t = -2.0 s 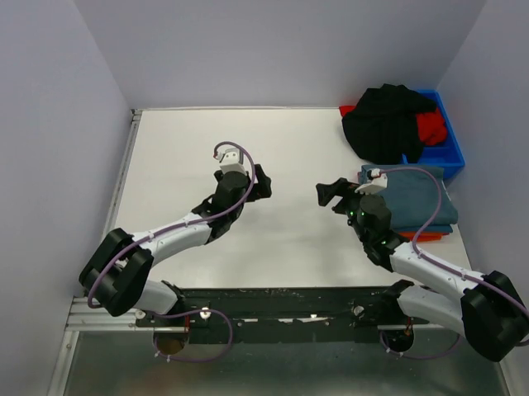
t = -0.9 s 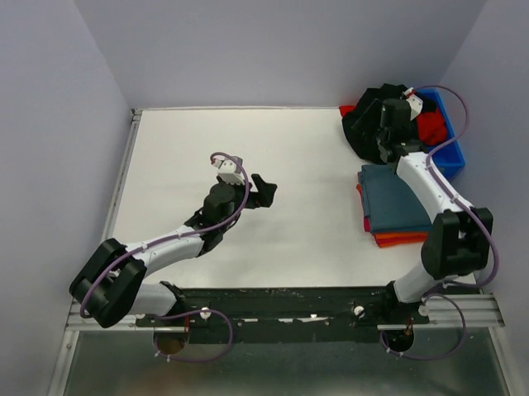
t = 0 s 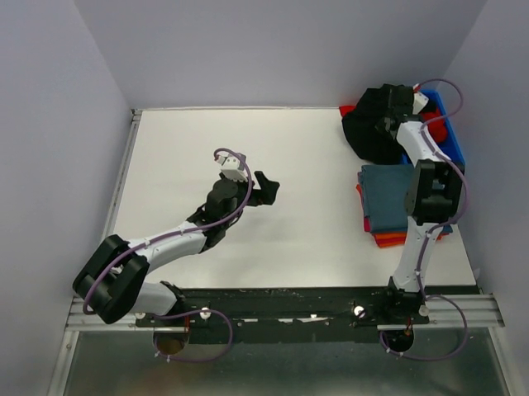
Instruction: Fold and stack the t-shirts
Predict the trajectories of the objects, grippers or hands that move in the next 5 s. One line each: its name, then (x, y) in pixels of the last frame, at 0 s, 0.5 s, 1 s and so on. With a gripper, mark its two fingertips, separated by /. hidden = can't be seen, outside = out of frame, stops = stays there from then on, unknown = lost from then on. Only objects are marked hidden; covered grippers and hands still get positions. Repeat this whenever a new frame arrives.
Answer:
black t-shirt with floral print: (385, 122) (384, 106) (293, 173) (266, 228) (266, 229) (266, 229) (265, 229) (254, 186) (238, 131) (243, 168) (241, 149)
robot's left gripper: (255, 182)/(277, 183) (253, 180)/(276, 181) (230, 179)/(254, 174) (216, 182)/(241, 175) (206, 209)/(229, 200) (214, 230)/(235, 223) (226, 205)/(226, 205) (177, 103)/(177, 103) (90, 81)/(90, 81) (70, 65)/(70, 65) (127, 42)/(127, 42)
robot's right gripper: (385, 131)/(385, 131) (390, 77)/(390, 77) (324, 61)/(339, 56) (309, 169)/(323, 169) (298, 222)/(314, 219) (309, 226)/(321, 224) (314, 203)/(314, 203) (325, 106)/(325, 106) (371, 69)/(371, 69) (383, 65)/(383, 65) (361, 50)/(361, 50)

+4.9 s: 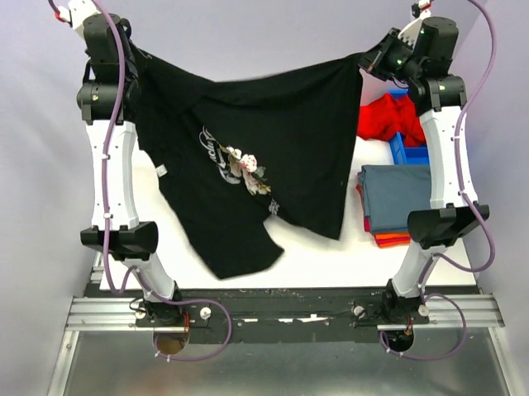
black t-shirt with floral print: (244, 153) (228, 132) (228, 167) (246, 186) (250, 188) (250, 188) (250, 188) (248, 188) (238, 186) (232, 185) (232, 185)
robot's left gripper: (129, 50)/(129, 50) (76, 51)/(76, 51) (39, 17)/(39, 17) (175, 99)/(192, 85) (168, 123)/(188, 107) (167, 209)/(183, 194) (179, 213)/(187, 206) (187, 206)/(187, 206) (158, 190)/(158, 190) stops
robot's right gripper: (356, 58)/(356, 58) (378, 69)/(378, 69) (375, 57)/(375, 57) (326, 93)/(337, 103) (329, 118)/(341, 125) (320, 168)/(332, 172) (328, 175)/(341, 180) (328, 176)/(340, 180) (325, 184)/(337, 189) (312, 211)/(324, 213) (306, 224)/(311, 225)

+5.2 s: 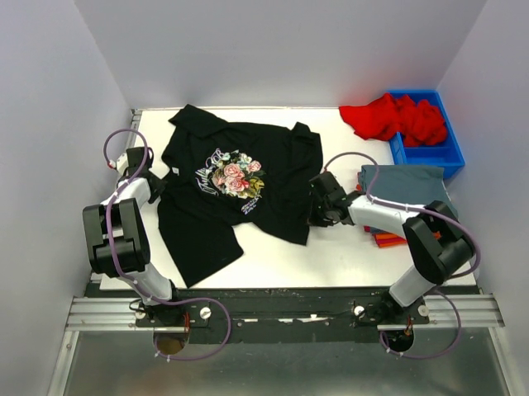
robot's left gripper: (158, 192)/(158, 192) (158, 192)/(158, 192) (155, 189)/(155, 189) (152, 189)/(152, 189) (148, 188)/(148, 188) (146, 188)/(146, 188) (143, 184)/(143, 184) (141, 181)/(142, 179) (166, 171)/(179, 162) (228, 178)/(241, 175) (236, 190)/(247, 189)
robot's right gripper: (309, 222)/(309, 222) (348, 192)/(350, 193) (338, 203)/(347, 207) (338, 212)/(338, 212) (336, 194)/(336, 194) (339, 154)/(339, 154) (338, 138)/(338, 138) (331, 150)/(341, 156) (327, 183)/(335, 187) (317, 192)/(325, 195) (325, 190)/(325, 190)

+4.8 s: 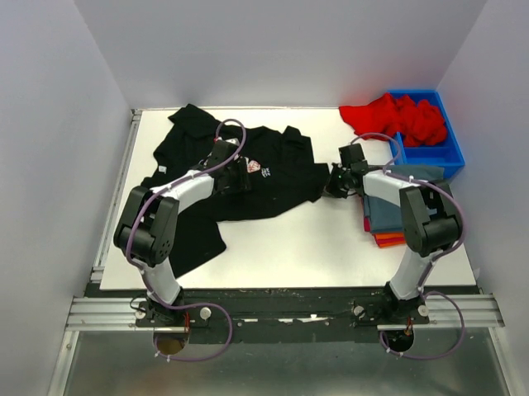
robot's left gripper: (237, 189)/(249, 187) (237, 188)/(237, 188) (228, 188)/(228, 188) (229, 184)/(232, 184) (250, 191)/(258, 192) (267, 197)/(278, 200) (268, 195)/(279, 200) (270, 197)/(281, 202) (275, 202)/(275, 202) (265, 200)/(275, 205) (277, 208)/(285, 216)
robot's right gripper: (322, 193)/(322, 193) (331, 180)/(331, 180) (330, 184)/(333, 186) (322, 196)/(328, 198) (319, 192)/(327, 195) (313, 189)/(322, 194) (307, 188)/(317, 192) (311, 190)/(311, 190) (324, 182)/(324, 182) (330, 187)/(330, 187) (328, 188)/(328, 188)

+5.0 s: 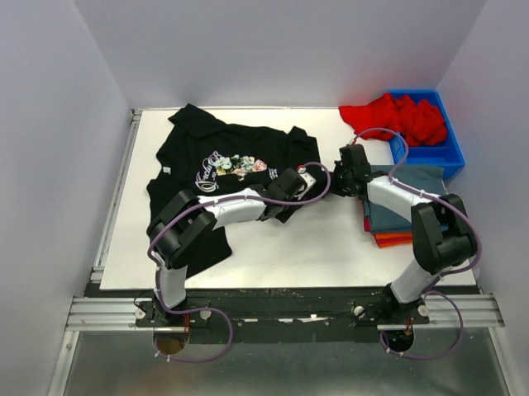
robot's left gripper: (276, 206)/(285, 214) (268, 204)/(268, 204) (271, 206)/(278, 212) (271, 206)/(280, 216) (276, 209)/(280, 214) (277, 208)/(277, 208) (270, 188)/(270, 188) (261, 188)/(261, 188) stops
robot's right gripper: (328, 188)/(328, 188) (328, 189)/(328, 189) (328, 191)/(328, 191) (326, 191)/(326, 191) (326, 191)/(326, 191) (328, 194)/(328, 194) (335, 204)/(335, 204) (337, 201)/(345, 204) (327, 201)/(334, 204) (324, 202)/(331, 205) (323, 201)/(330, 204)

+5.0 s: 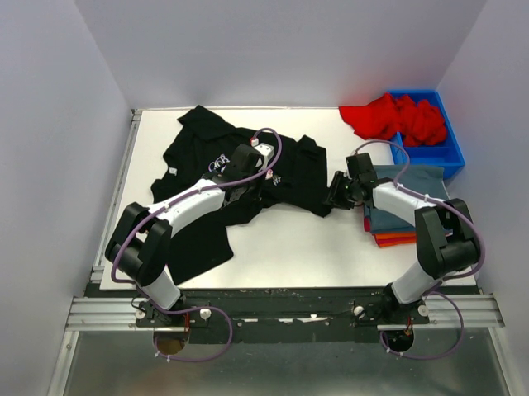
black t-shirt with floral print: (231, 186) (231, 186) (231, 186) (231, 186) (231, 186) (232, 187) (231, 183) (235, 191) (239, 196) stops
robot's left gripper: (260, 191)/(260, 191) (260, 191)/(260, 191) (260, 192)/(260, 192) (260, 192)/(260, 192) (262, 194)/(262, 194) (262, 212)/(262, 212) (259, 181)/(259, 181) (257, 220)/(266, 224) (279, 190)/(293, 196) (290, 192)/(302, 197) (280, 196)/(293, 202)
robot's right gripper: (322, 202)/(329, 204) (324, 198)/(331, 201) (319, 199)/(326, 202) (320, 206)/(320, 206) (321, 200)/(321, 200) (331, 215)/(331, 215) (351, 159)/(351, 159) (348, 198)/(348, 198) (338, 197)/(338, 197) (341, 207)/(348, 210) (341, 215)/(344, 216)

